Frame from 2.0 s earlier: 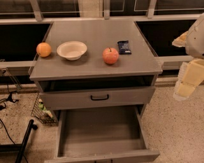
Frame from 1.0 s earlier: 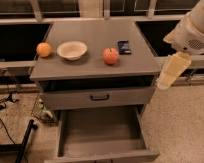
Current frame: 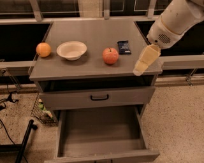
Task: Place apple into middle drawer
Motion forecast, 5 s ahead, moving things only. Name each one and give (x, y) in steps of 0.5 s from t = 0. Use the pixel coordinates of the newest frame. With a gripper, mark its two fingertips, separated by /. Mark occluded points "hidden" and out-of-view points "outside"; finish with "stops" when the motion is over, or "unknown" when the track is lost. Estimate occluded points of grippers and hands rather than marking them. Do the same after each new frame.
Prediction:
robot gripper with cream fingers: (136, 74)/(148, 37) (132, 73)/(144, 39) (124, 71)/(137, 40) (114, 68)/(128, 40) (107, 66)/(121, 41) (105, 67)/(118, 43) (102, 67)/(114, 44) (103, 65)/(113, 46) (106, 63)/(110, 49) stops

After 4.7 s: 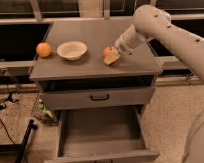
red apple: (111, 54) (111, 52) (114, 49) (118, 47) (123, 44) (122, 51) (122, 57) (121, 65) (119, 77) (117, 89) (114, 100)
robot gripper with cream fingers: (106, 63)/(110, 49) (106, 60)/(110, 47) (109, 58)/(113, 44) (114, 57)/(118, 41) (120, 55)/(122, 39) (119, 62)/(121, 45) (119, 69)/(121, 51) (118, 77)/(120, 59) (116, 89)/(118, 71) (114, 100)/(116, 83) (112, 111)/(113, 94)

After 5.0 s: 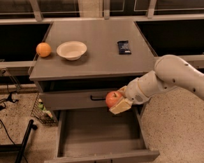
red apple: (114, 100) (112, 110) (111, 114) (111, 117) (110, 120) (109, 122) (106, 126) (104, 130) (103, 130) (102, 132) (101, 133)
robot gripper with cream fingers: (112, 111)/(113, 94) (109, 121)/(111, 104) (108, 126)/(110, 108) (108, 127)/(110, 110) (107, 130)/(109, 114) (106, 132)/(108, 116) (104, 136)/(105, 121) (102, 139)/(103, 124) (101, 139)/(102, 124) (100, 140)/(102, 126) (99, 141)/(101, 126)

